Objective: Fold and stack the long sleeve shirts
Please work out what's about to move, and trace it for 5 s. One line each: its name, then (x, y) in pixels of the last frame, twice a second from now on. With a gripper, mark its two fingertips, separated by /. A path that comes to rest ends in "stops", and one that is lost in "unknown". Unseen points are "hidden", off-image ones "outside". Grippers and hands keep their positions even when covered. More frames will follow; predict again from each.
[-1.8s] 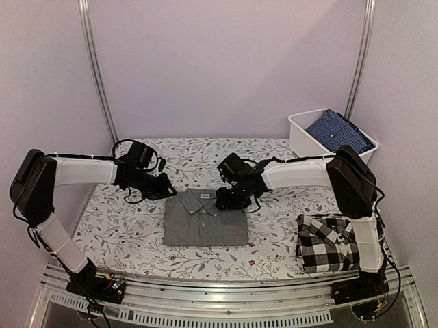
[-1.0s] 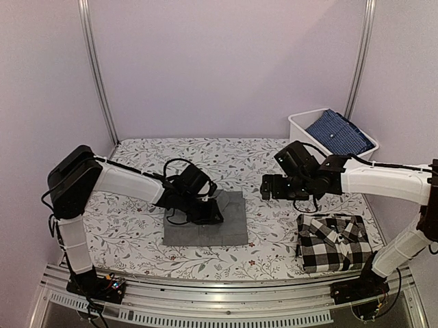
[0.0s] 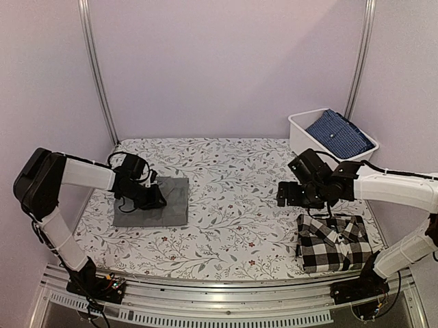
black and white plaid shirt: (333, 243) (333, 243) (333, 243) (333, 243) (329, 239) (308, 227) (286, 214) (274, 206) (266, 202) stops
robot's left gripper: (160, 205)/(165, 204) (152, 208)/(160, 206) (152, 181)/(174, 177) (135, 172)/(157, 165) (133, 172)/(154, 165) (137, 175)/(157, 168) (146, 187)/(166, 180) (154, 204)/(177, 200) (169, 204)/(185, 205) (169, 208)/(184, 210) (175, 207)/(176, 207)
robot's right gripper: (278, 197)/(305, 200) (287, 204)/(314, 208) (291, 207)/(312, 210) (298, 216)/(310, 219) (301, 223)/(301, 223) (277, 206)/(277, 206) (245, 185)/(245, 185) (222, 179)/(242, 183) (223, 155)/(248, 159) (225, 157)/(249, 160) (231, 175)/(256, 178)

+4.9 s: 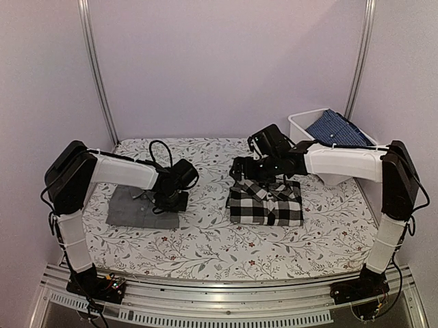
grey button-up shirt: (146, 204) (169, 212) (180, 215) (180, 215) (180, 215) (179, 213) (178, 212) (178, 212) (178, 207) (191, 191) (229, 188)
robot's left gripper: (174, 207)/(176, 207) (199, 215)/(200, 215) (207, 215)/(218, 214) (158, 197)/(171, 193) (139, 202)/(150, 197) (141, 214)/(152, 208) (142, 215)/(154, 208) (152, 212)/(152, 212) (151, 203)/(151, 203) (163, 180)/(163, 180) (210, 172)/(210, 171)
robot's right gripper: (230, 174)/(255, 176) (230, 182)/(255, 183) (224, 187)/(248, 189) (206, 206)/(226, 208) (204, 217)/(221, 219) (200, 208)/(215, 209) (205, 201)/(219, 202) (208, 203)/(210, 203) (209, 198)/(210, 198) (214, 172)/(214, 172) (261, 170)/(262, 170)

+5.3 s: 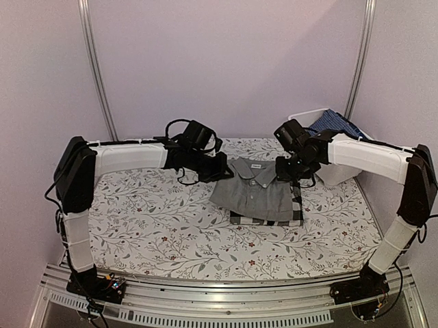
grey button-up shirt: (255, 191) (267, 195) (267, 197) (267, 197) (267, 197) (267, 197) (275, 203) (290, 212) (305, 222) (310, 225) (315, 227)
black and white plaid shirt: (266, 202) (266, 202) (266, 202) (266, 202) (266, 202) (266, 202) (274, 207) (288, 216) (303, 226) (308, 229) (313, 231)
robot's left gripper: (232, 176)/(232, 176) (242, 186)/(243, 186) (238, 192)/(242, 191) (221, 187)/(238, 182) (180, 183)/(203, 173) (169, 180)/(191, 170) (169, 180)/(191, 171) (170, 182)/(192, 172) (172, 183)/(194, 173) stops
robot's right gripper: (284, 175)/(285, 175) (298, 180)/(299, 180) (294, 184)/(312, 184) (277, 165)/(303, 165) (221, 164)/(244, 165) (204, 172)/(224, 176) (212, 175)/(231, 181) (226, 178)/(246, 186) (246, 195)/(267, 203) (233, 187)/(255, 194) (241, 215)/(265, 221)

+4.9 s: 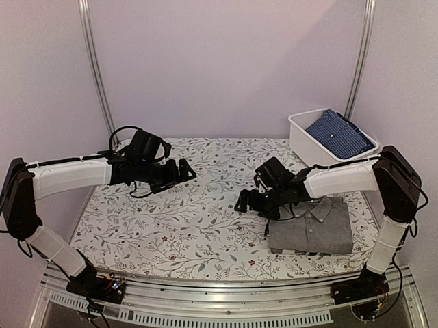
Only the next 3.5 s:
grey button-up shirt: (310, 225) (328, 231) (344, 230) stops
black and white plaid shirt: (308, 229) (325, 235) (342, 234) stops
robot's left gripper: (173, 185)/(195, 175) (173, 184)/(195, 175) (174, 185)/(196, 175) (174, 184)/(196, 175) (163, 177)/(185, 171) (153, 163)/(174, 159) (149, 159)/(170, 157) (149, 159)/(170, 157)
robot's right gripper: (235, 208)/(259, 214) (254, 222)/(278, 228) (278, 215)/(300, 225) (280, 214)/(302, 222) (273, 186)/(296, 193) (267, 156)/(290, 160) (270, 151)/(293, 154) (278, 144)/(301, 148)

